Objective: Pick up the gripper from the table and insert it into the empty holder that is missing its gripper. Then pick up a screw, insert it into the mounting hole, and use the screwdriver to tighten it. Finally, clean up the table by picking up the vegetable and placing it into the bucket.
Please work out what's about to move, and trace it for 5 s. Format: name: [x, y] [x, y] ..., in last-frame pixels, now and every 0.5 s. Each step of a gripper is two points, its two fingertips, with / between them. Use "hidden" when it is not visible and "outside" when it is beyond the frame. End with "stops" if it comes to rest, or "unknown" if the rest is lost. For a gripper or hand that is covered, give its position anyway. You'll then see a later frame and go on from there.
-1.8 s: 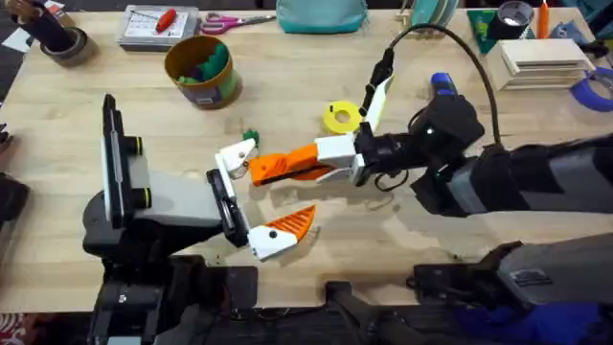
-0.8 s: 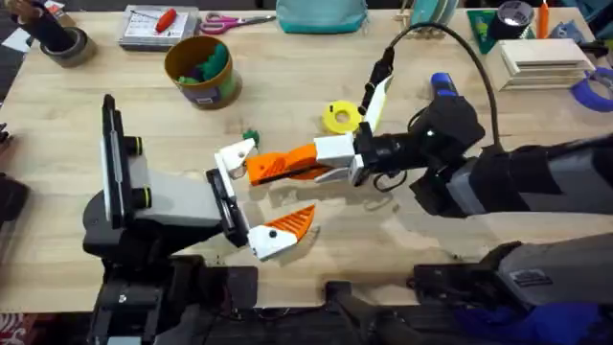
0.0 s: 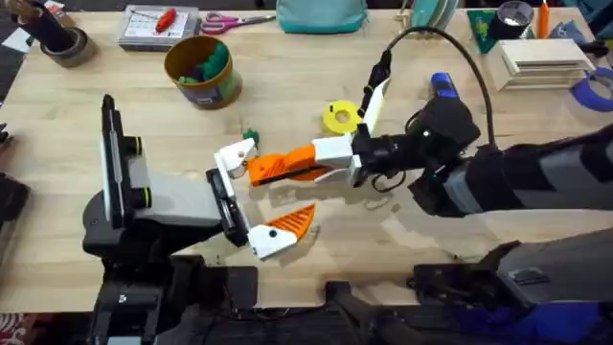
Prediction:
orange gripper finger: [274, 168] [271, 166] [268, 165] [264, 163] [262, 160] [260, 159] stops
right gripper: [284, 163]/[288, 176] [281, 162]/[285, 175] [278, 161]/[283, 174] [274, 159]/[279, 172] [270, 156]/[275, 169] [265, 153]/[271, 167] [263, 151]/[269, 165] [262, 149]/[268, 164] stops

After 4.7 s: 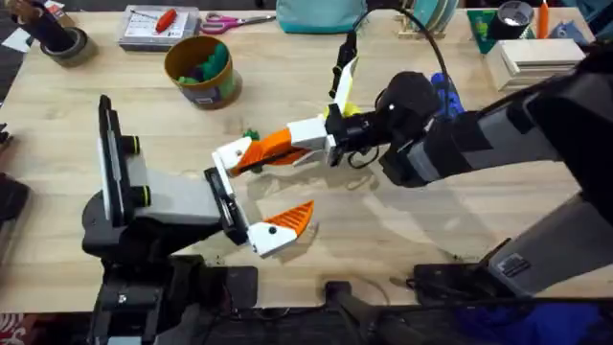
right gripper: [260, 149]/[265, 163] [258, 147]/[266, 166] [256, 144]/[266, 169] [261, 137]/[271, 162] [298, 102]/[300, 132] [338, 84]/[341, 117] [383, 60]/[392, 84] [387, 93]/[418, 96] [381, 115]/[415, 111] [374, 133]/[408, 123] [364, 136]/[390, 127]

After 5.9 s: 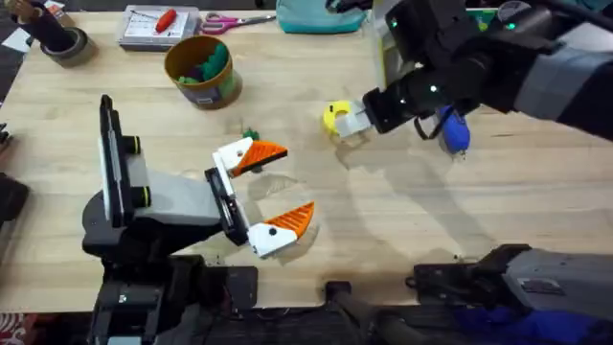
right gripper: [343, 132]/[362, 123] [335, 129]/[353, 118] [328, 125]/[345, 114] [325, 122]/[343, 111] [322, 120]/[341, 108] [319, 118]/[340, 106] [316, 117]/[339, 105] [314, 117]/[339, 103] [315, 116]/[337, 103] [322, 113]/[335, 104] [329, 108]/[333, 105]

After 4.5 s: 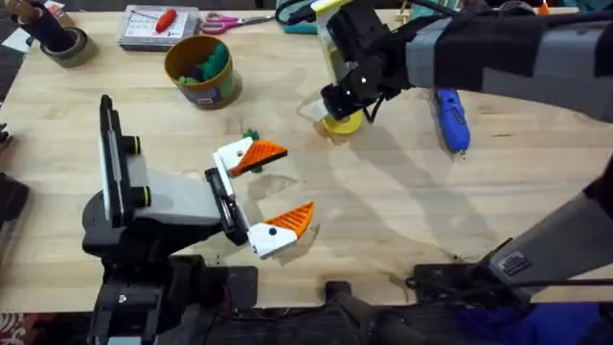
right gripper: [322, 113]/[335, 104] [329, 108]/[333, 105] [329, 108]/[333, 105] [329, 108]/[333, 105] [329, 106]/[333, 103] [332, 83]/[336, 80] [341, 27]/[346, 26] [332, 30]/[337, 30] [296, 62]/[301, 60] [266, 89]/[271, 87] [250, 107]/[255, 105]

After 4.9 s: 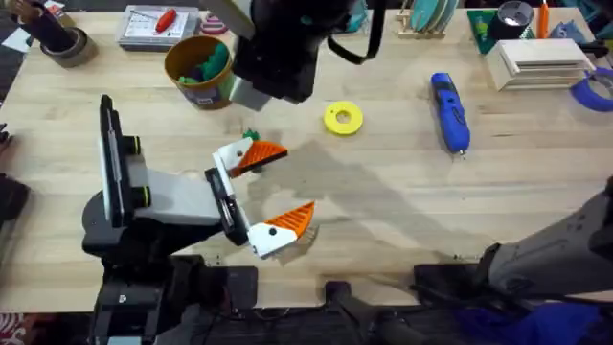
right gripper: [252, 103]/[257, 102] [241, 122]/[246, 120] [237, 133]/[241, 131] [239, 134]/[243, 132] [239, 142]/[243, 139] [239, 148]/[242, 145] [239, 148]/[242, 145] [239, 150]/[242, 147] stops

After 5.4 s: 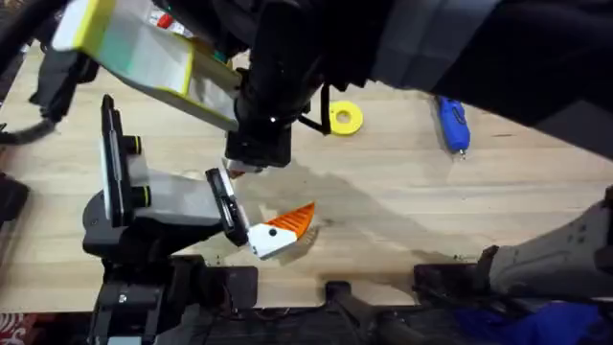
orange gripper finger: [259, 157] hidden hidden [259, 157] [259, 157] [259, 157] [259, 157] [259, 157] [259, 157] [264, 166] [273, 179]
small black screw: hidden hidden hidden [239, 153] [239, 153] [239, 153] [239, 153] [239, 153] [239, 153] [244, 163] [250, 178]
left gripper: [287, 151]/[314, 201] [287, 151]/[315, 202] [287, 151]/[314, 202] [287, 151]/[314, 202] [287, 151]/[314, 202] [287, 151]/[314, 202] [287, 151]/[314, 201] [287, 151]/[314, 201] [287, 151]/[314, 202] [292, 160]/[309, 192] [300, 173]/[301, 176]
right gripper: [240, 153]/[243, 150] [240, 168]/[247, 138] [242, 172]/[257, 112] [263, 151]/[279, 79] [314, 118]/[310, 57] [356, 156]/[344, 96] [359, 163]/[348, 107] stops

